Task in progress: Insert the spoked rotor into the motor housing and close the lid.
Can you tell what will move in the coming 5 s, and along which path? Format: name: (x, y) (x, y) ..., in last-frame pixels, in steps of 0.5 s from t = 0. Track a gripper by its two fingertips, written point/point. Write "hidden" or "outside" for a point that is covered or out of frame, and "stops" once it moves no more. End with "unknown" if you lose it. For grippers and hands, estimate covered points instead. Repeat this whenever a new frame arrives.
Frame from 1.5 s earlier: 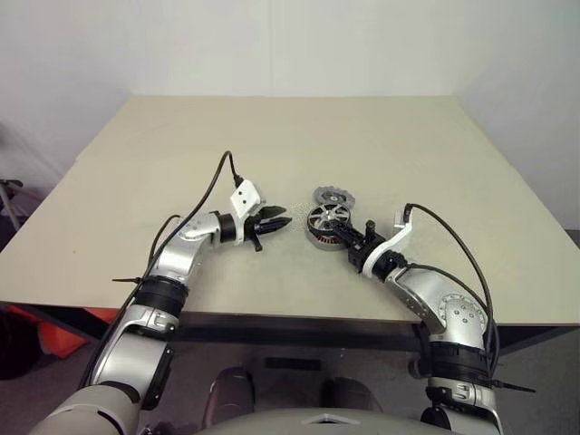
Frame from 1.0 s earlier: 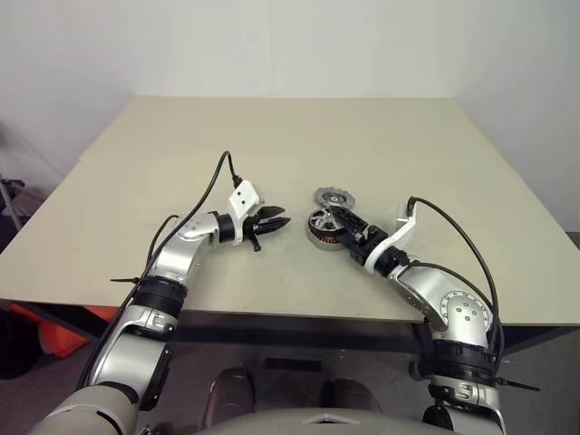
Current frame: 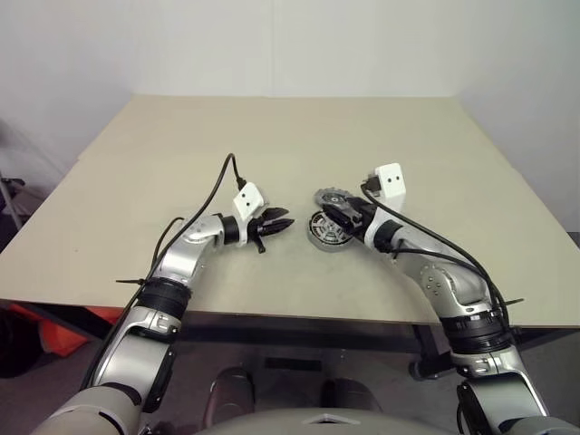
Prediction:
silver spoked rotor: (330, 227) (330, 227) (330, 227) (327, 225) (322, 224) (316, 222) (305, 220) (290, 217) (279, 217) (284, 217) (287, 217)
round gray motor housing: (329, 230) (329, 230) (329, 230) (326, 229) (322, 228) (316, 225) (303, 224) (289, 221) (280, 221) (284, 221) (287, 221)
round gray lid: (333, 198) (334, 198) (334, 198) (331, 198) (327, 198) (326, 200) (327, 209) (326, 216) (319, 217) (326, 218) (329, 218)
left gripper: (295, 220)/(290, 211) (296, 218)/(290, 209) (296, 216)/(290, 208) (297, 220)/(293, 211) (300, 224)/(296, 215) (292, 222)/(288, 213) (270, 212)/(264, 204) (248, 207)/(241, 200) (251, 207)/(243, 201) (264, 212)/(258, 204) (277, 216)/(271, 208)
right gripper: (322, 206)/(327, 202) (328, 193)/(329, 198) (334, 181)/(330, 193) (337, 200)/(336, 207) (337, 212)/(339, 218) (334, 219)/(337, 225) (323, 223)/(327, 230) (307, 224)/(311, 231) (293, 217)/(295, 224) (301, 189)/(303, 194) (340, 196)/(343, 201)

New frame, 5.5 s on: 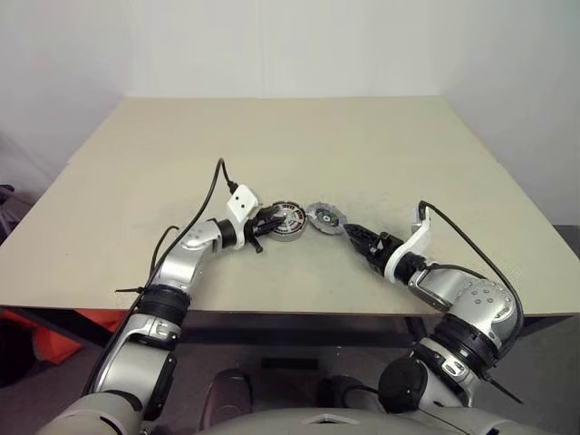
round gray lid: (326, 218) (324, 217) (322, 211) (315, 191) (306, 188) (301, 198) (294, 214) (286, 229) stops
left gripper: (285, 217)/(279, 208) (277, 214)/(271, 206) (273, 216)/(266, 207) (267, 218)/(261, 209) (258, 218)/(252, 209) (255, 216)/(248, 208) (254, 216)/(246, 208) (254, 218)/(248, 210) stops
right gripper: (343, 225)/(347, 232) (328, 212)/(333, 230) (313, 191)/(320, 216) (292, 174)/(301, 198) (279, 181)/(290, 196) (271, 188)/(287, 195) (264, 193)/(284, 192) (262, 209)/(283, 196) (267, 230)/(287, 207) (270, 224)/(284, 208) (273, 218)/(283, 206)

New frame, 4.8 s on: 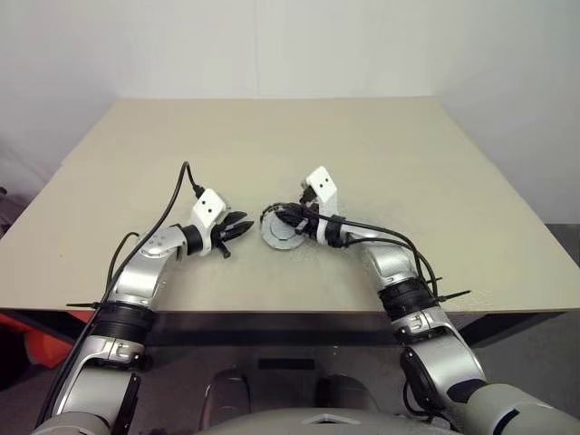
round gray lid: (285, 229) (285, 229) (285, 230) (285, 226) (281, 216) stops
right gripper: (275, 213)/(281, 206) (271, 227)/(287, 207) (268, 237)/(284, 212) (268, 229)/(283, 207) (266, 216)/(283, 198) stops

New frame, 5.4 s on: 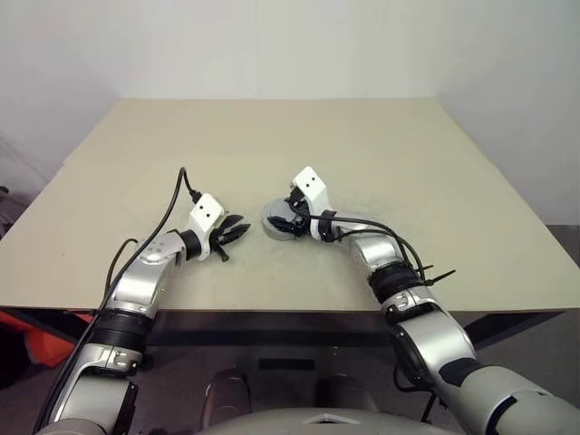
round gray motor housing: (284, 221) (284, 223) (282, 224) (280, 225) (277, 228) (274, 229) (271, 234) (272, 232) (274, 232) stops
round gray lid: (284, 217) (284, 219) (282, 220) (280, 222) (277, 223) (273, 223) (269, 223) (272, 226) (274, 227) stops
right gripper: (267, 218)/(285, 200) (267, 221)/(285, 202) (266, 222)/(283, 204) (264, 224)/(281, 205) (262, 226)/(278, 207) (258, 224)/(274, 206) (254, 226)/(270, 207) (256, 229)/(271, 208) (259, 231)/(273, 209) stops

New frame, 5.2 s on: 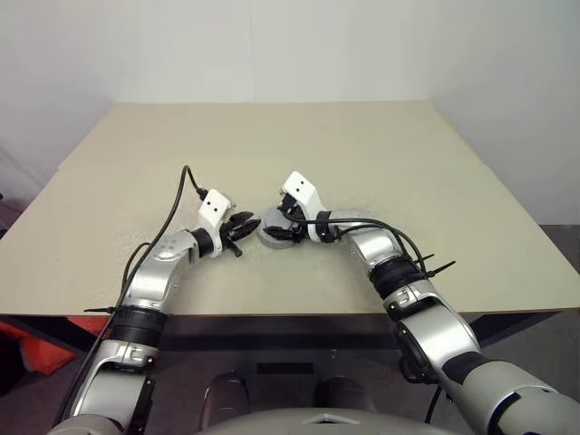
round gray motor housing: (278, 229) (278, 229) (281, 230) (284, 231) (287, 231) (282, 230) (276, 230) (273, 228) (270, 223) (265, 208) (260, 190)
round gray lid: (278, 225) (278, 225) (281, 225) (284, 225) (287, 226) (281, 225) (275, 224) (272, 223) (270, 218) (265, 202) (259, 185)
left gripper: (261, 220)/(255, 213) (265, 219)/(262, 217) (268, 221)/(264, 219) (271, 222)/(267, 221) (273, 224)/(269, 222) (267, 223)/(263, 222) (261, 223)/(258, 221) (257, 223)/(254, 221) (254, 218)/(251, 217) (241, 202)/(238, 204) (227, 185)/(225, 192)
right gripper: (263, 229)/(277, 208) (264, 229)/(278, 208) (280, 224)/(295, 215) (300, 218)/(316, 224) (315, 213)/(333, 231) (296, 213)/(314, 232) (277, 214)/(294, 233) (273, 216)/(284, 231) (274, 210)/(282, 226) (271, 194)/(277, 212) (267, 176)/(273, 196)

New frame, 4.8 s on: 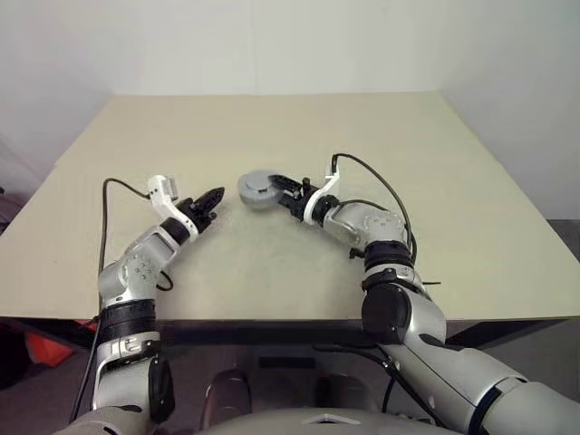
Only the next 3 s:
round gray motor housing: (261, 191) (258, 188) (255, 185) (253, 182) (234, 193) (173, 204) (164, 206)
round gray lid: (260, 186) (257, 183) (255, 180) (253, 178) (234, 188) (172, 198) (163, 200)
left gripper: (224, 188)/(222, 192) (232, 181)/(230, 191) (240, 175)/(239, 190) (246, 169)/(246, 188) (227, 179)/(226, 198) (163, 190)/(168, 208) (115, 169)/(124, 199)
right gripper: (268, 178)/(274, 198) (265, 175)/(271, 194) (262, 172)/(269, 191) (260, 169)/(266, 188) (273, 157)/(285, 180) (271, 163)/(285, 186) (268, 170)/(283, 193)

